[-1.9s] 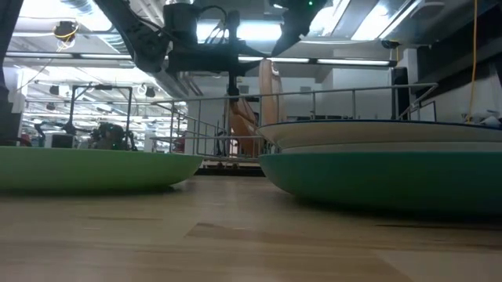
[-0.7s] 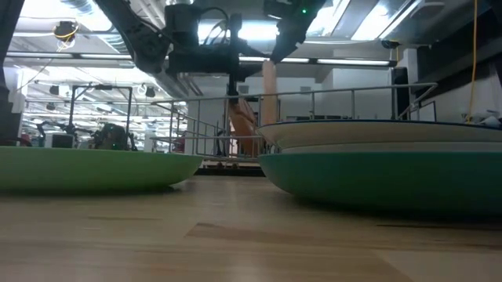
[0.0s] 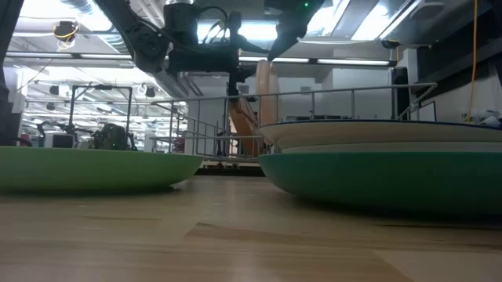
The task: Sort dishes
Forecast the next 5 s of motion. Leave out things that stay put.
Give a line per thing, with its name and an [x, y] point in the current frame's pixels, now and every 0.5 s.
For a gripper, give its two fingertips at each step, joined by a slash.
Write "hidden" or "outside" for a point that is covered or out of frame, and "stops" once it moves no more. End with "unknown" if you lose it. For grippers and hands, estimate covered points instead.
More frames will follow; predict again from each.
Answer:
peach plate: [267, 107] [267, 107] [266, 106] [262, 105] [264, 117] [261, 117] stops
dark orange plate: [246, 128] [246, 128] [246, 128] [247, 128] [249, 128] hidden hidden hidden hidden hidden [220, 107]
robot's left gripper: [271, 65]/[272, 54] [271, 64]/[272, 53] [271, 64]/[271, 53] [268, 65]/[270, 56] [269, 70]/[272, 64] [278, 49]/[280, 42] [257, 44]/[260, 38] [231, 94]/[236, 90] [237, 98]/[242, 92] [244, 106]/[250, 98] [246, 99]/[246, 99]
robot's right gripper: [270, 60]/[270, 60] [265, 66]/[265, 66] [269, 72]/[269, 72] [278, 63]/[279, 61] [278, 61]/[279, 60] [287, 67]/[287, 66] [297, 72]/[297, 71] [296, 72]/[297, 71] stops

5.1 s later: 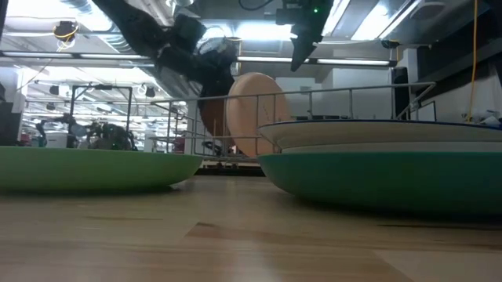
peach plate: [258, 117] [258, 117] [258, 117] [258, 117] [258, 117] [258, 117] [258, 116] [257, 116] [254, 114] [251, 113] [249, 113]
dark orange plate: [220, 107] [218, 93] [218, 85] [207, 88] [207, 79] [213, 82] [215, 94] [216, 103] [216, 109] [215, 115] [215, 118]
robot's left gripper: [245, 93]/[245, 93] [230, 69]/[230, 69] [215, 71]/[215, 71] [200, 82]/[200, 82] [201, 66]/[201, 66] [204, 81]/[204, 81] [204, 87]/[204, 87] [203, 111]/[203, 111] [205, 121]/[204, 121] [198, 134]/[195, 132] [193, 106]/[191, 105]

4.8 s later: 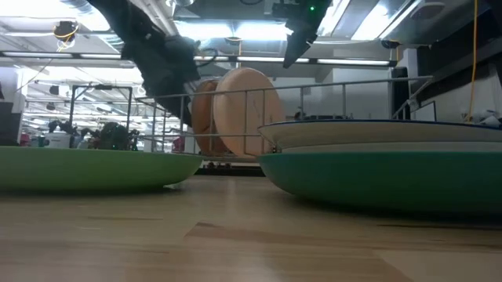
peach plate: [249, 113] [249, 113] [250, 113] [251, 113] [249, 113] [248, 113] [248, 113] [249, 113] [249, 112] [251, 107] [253, 83]
robot's left gripper: [193, 125]/[191, 124] [192, 75]/[191, 71] [216, 66]/[214, 59] [224, 79]/[223, 71] [226, 76]/[223, 69] [229, 77]/[227, 70] [223, 74]/[222, 67] [222, 78]/[223, 72] [228, 85]/[228, 79] [237, 79]/[237, 77] [247, 50]/[247, 49]
robot's right gripper: [285, 67]/[287, 67] [285, 67]/[287, 66] [284, 66]/[286, 66] [284, 66]/[285, 66] [283, 66]/[285, 66] [284, 66]/[285, 66] [284, 66]/[285, 66] [285, 67]/[287, 67] [286, 68]/[287, 68] [286, 68]/[287, 68] [295, 63]/[297, 62]

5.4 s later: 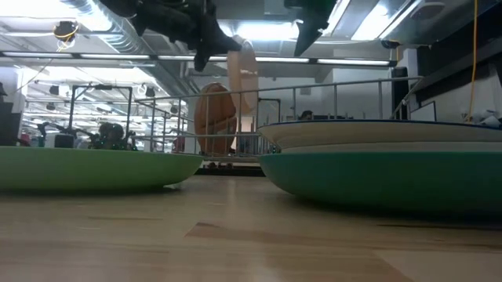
peach plate: [243, 76] [249, 82] [251, 90] [250, 101] [248, 111] [249, 121] [250, 121] [250, 121] [251, 122] [252, 122] [256, 121]
dark orange plate: [215, 120] [215, 120] [219, 122] [226, 126] stops
robot's left gripper: [241, 51]/[241, 51] [248, 51]/[248, 51] [247, 70]/[247, 70] [245, 75]/[246, 74] [238, 89]/[239, 85] [237, 82]/[239, 77] [220, 77]/[223, 74] [220, 92]/[223, 89] [219, 100]/[222, 97] [223, 102]/[225, 101] [226, 90]/[226, 90]

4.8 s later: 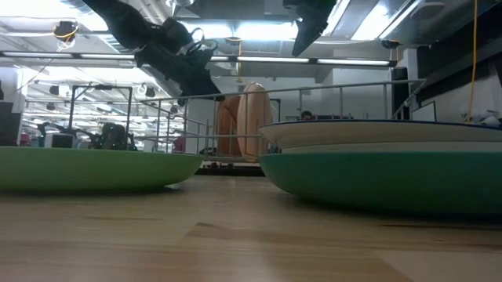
peach plate: [254, 122] [258, 120] [258, 120] [258, 120] [258, 120] [258, 120] [255, 120] [250, 120] [244, 121] stops
dark orange plate: [230, 127] [220, 125] [220, 129] [219, 129] [219, 129] [219, 129] [218, 126] [218, 121] [217, 115] [218, 92] [209, 93]
grey wire dish rack: [283, 125] [289, 125] [289, 125] [289, 125] [289, 125] [289, 125] [285, 125] [278, 125] [271, 125] stops
robot's left gripper: [226, 99]/[226, 99] [224, 77]/[224, 77] [220, 81]/[221, 80] [202, 97]/[201, 103] [200, 102]/[197, 109] [195, 106]/[202, 103] [195, 108]/[201, 99] [209, 115]/[214, 106] [219, 89]/[219, 88] [217, 58]/[217, 58] [206, 63]/[206, 63]
robot's right gripper: [294, 55]/[296, 55] [294, 55]/[296, 55] [294, 55]/[296, 55] [294, 55]/[296, 55] [294, 55]/[296, 55] [294, 62]/[295, 63] [292, 72]/[294, 72] [290, 71]/[292, 70] [290, 71]/[292, 70] [291, 71]/[292, 70] [294, 72]/[295, 72]

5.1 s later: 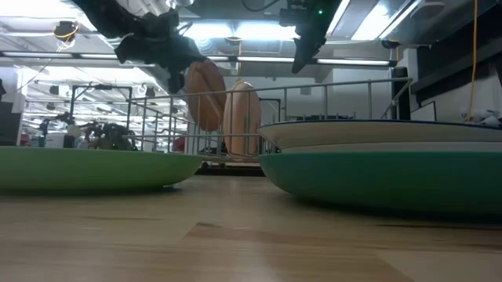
dark orange plate: [206, 95] [203, 102] [200, 110] [199, 117] [202, 119] stops
robot's left gripper: [206, 65]/[206, 64] [200, 90]/[200, 88] [190, 102]/[191, 94] [196, 100]/[198, 90] [195, 100]/[197, 90] [188, 78]/[190, 69] [158, 49]/[154, 34] [129, 45]/[118, 29] [91, 98]/[80, 84] [141, 73]/[125, 55] [206, 52]/[185, 59]
robot's right gripper: [294, 73]/[295, 72] [294, 72]/[296, 72] [295, 73]/[296, 73] [295, 73]/[296, 73] [295, 73]/[297, 73] [296, 73]/[297, 73] [292, 70]/[293, 72] [288, 58]/[288, 60] [282, 16]/[280, 23] outside/[281, 4] [281, 2]/[282, 13]

